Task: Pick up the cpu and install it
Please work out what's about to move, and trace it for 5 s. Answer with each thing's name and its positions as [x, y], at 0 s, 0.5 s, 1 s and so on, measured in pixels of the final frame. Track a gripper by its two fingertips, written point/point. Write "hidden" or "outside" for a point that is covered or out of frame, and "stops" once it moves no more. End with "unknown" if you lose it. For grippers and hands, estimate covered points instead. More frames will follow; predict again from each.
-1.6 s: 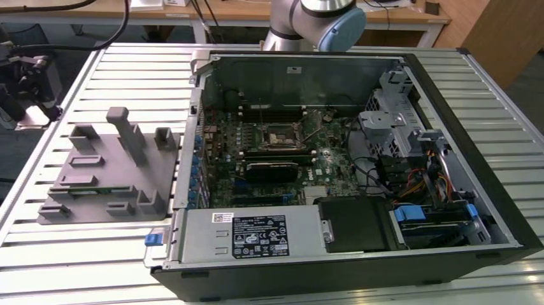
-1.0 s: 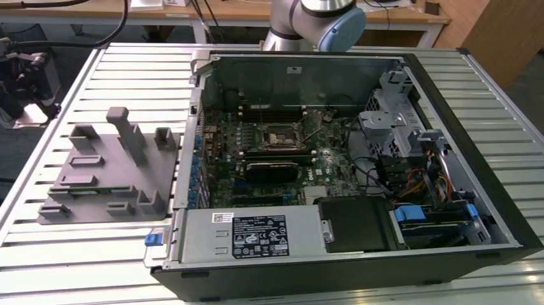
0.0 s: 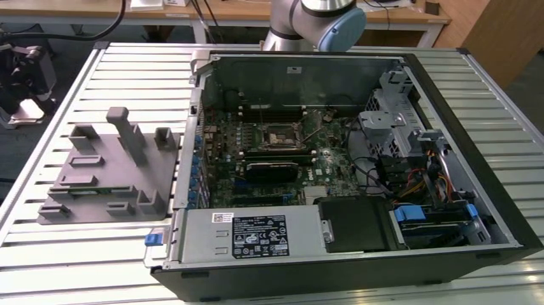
silver square CPU chip: [26, 112] [24, 109] [22, 107] [20, 104] [19, 102] [17, 99] [15, 97] [14, 95] [12, 93] [9, 90] [4, 83]
gripper: [53, 116]/[23, 117] [51, 114]/[21, 114] [50, 112]/[20, 112] [48, 110]/[18, 110] [47, 108]/[16, 109] [45, 106]/[14, 106] [43, 103]/[12, 103] [42, 102]/[11, 102] [41, 100]/[10, 101] [38, 96]/[6, 96] [33, 89]/[1, 90]

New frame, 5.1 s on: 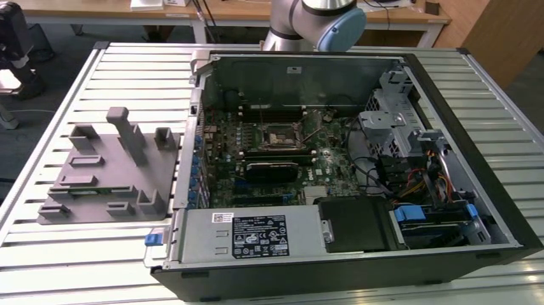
silver square CPU chip: [3, 81] [7, 79] [11, 77] [25, 77] [41, 77] [57, 77] [72, 76] [87, 76] [102, 76] [116, 76] [131, 75]
gripper: [32, 88]/outside [29, 83]/outside [38, 83]/[5, 83] [54, 83]/[21, 83] [70, 82]/[37, 83] [86, 82]/[53, 83] [98, 82]/[66, 83] [111, 82]/[79, 83] [122, 82]/[90, 82] [137, 82]/[106, 82] [151, 82]/[120, 83]

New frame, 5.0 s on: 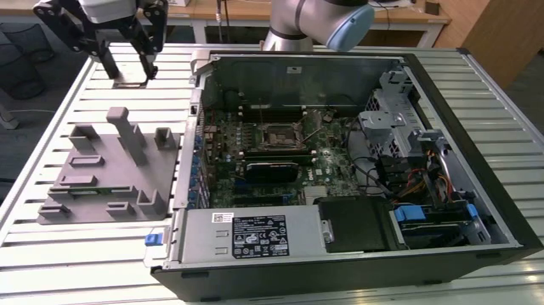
silver square CPU chip: [131, 75] [145, 75] [158, 75] [168, 75] [178, 75] [189, 75] [197, 76] [208, 75] [218, 73] [227, 71] [236, 70]
gripper: [151, 82]/[120, 83] [165, 82]/[134, 83] [176, 83]/[145, 83] [188, 83]/[158, 83] [198, 83]/[168, 83] [207, 83]/[177, 83] [215, 83]/[186, 83] [224, 82]/[194, 83] [235, 79]/[206, 80] [243, 77]/[215, 77] [251, 76]/[223, 76]

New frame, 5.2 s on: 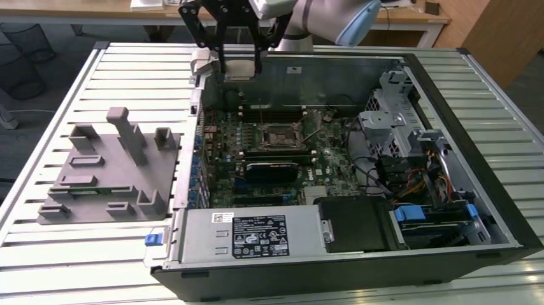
silver square CPU chip: [240, 69] [249, 69] [256, 69] stops
gripper: [255, 76]/[226, 76] [264, 76]/[236, 76] [271, 76]/[244, 76] [273, 76]/[245, 76] [273, 77]/[246, 76] [274, 77]/[246, 75] [274, 78]/[246, 75] stops

